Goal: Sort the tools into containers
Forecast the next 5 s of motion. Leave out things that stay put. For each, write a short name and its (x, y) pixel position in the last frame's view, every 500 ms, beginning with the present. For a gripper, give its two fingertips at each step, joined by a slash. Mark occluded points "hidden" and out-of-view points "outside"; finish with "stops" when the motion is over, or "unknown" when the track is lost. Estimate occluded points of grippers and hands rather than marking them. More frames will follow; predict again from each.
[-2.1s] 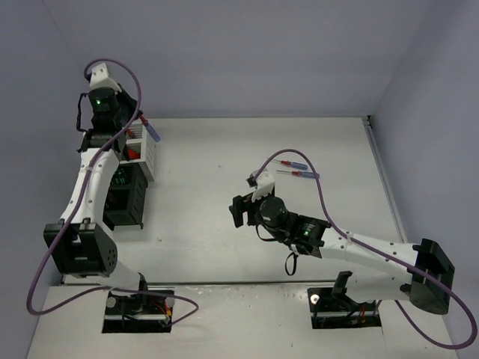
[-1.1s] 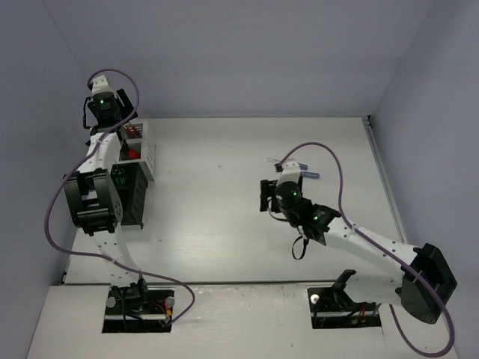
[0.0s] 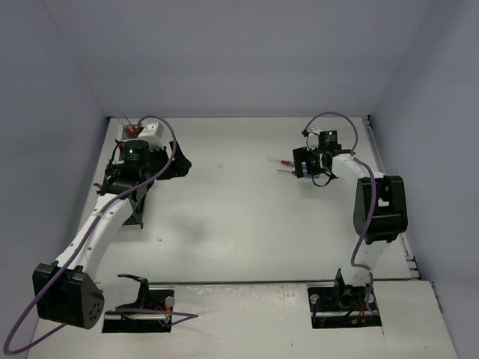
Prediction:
screwdriver with blue and red handle: (299, 174) (295, 182) (273, 192) (248, 203) (232, 205) (223, 203) (218, 196) (199, 169) (147, 119) (128, 117) (128, 129)
robot's left gripper: (169, 166)/(190, 163) (172, 166)/(192, 164) (173, 167)/(192, 163) (195, 176)/(212, 172) (204, 181)/(219, 174) (201, 182)/(217, 173) (214, 176)/(216, 174) (203, 159)/(205, 158) (132, 94)/(135, 93) (117, 99)/(119, 98) (110, 107)/(128, 100)
robot's right gripper: (296, 174)/(315, 170) (289, 184)/(303, 179) (272, 197)/(276, 195) (248, 216)/(252, 213) (229, 212)/(233, 210) (222, 206)/(226, 203) (217, 200)/(221, 197) (211, 200)/(228, 190) (235, 191)/(254, 182) (251, 193)/(269, 185) (276, 171)/(296, 165)

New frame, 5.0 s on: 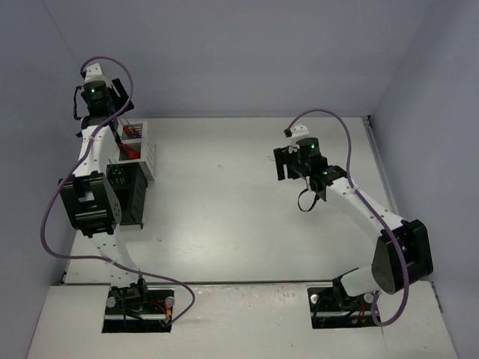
screwdriver with blue and red handle: (290, 163) (290, 163) (290, 165) (277, 174) (234, 193) (209, 195) (185, 164) (160, 131) hidden hidden (129, 129)
robot's left gripper: (111, 107)/(129, 99) (164, 140)/(182, 135) (183, 189)/(201, 189) (182, 191)/(200, 190) (189, 184)/(204, 179) (193, 182)/(209, 175) (200, 175)/(202, 174) (171, 133)/(173, 131) (120, 86)/(122, 85) (119, 118)/(132, 113) (86, 110)/(111, 100)
robot's right gripper: (279, 169)/(299, 163) (287, 166)/(305, 159) (286, 173)/(301, 166) (279, 181)/(282, 179) (235, 200)/(239, 197) (211, 204)/(215, 200) (207, 199)/(211, 196) (209, 195)/(229, 182) (239, 198)/(260, 188) (243, 199)/(263, 189) (259, 188)/(286, 178)

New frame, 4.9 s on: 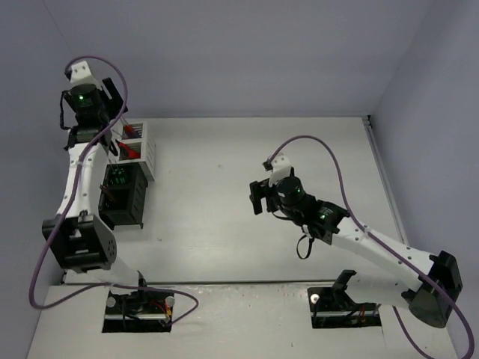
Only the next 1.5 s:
robot's left gripper: (95, 110)/(117, 100) (106, 151)/(135, 147) (139, 191)/(164, 192) (150, 196)/(174, 199)
robot's right gripper: (251, 196)/(274, 186) (292, 183)/(325, 178) (314, 185)/(348, 185) (316, 186)/(350, 187)

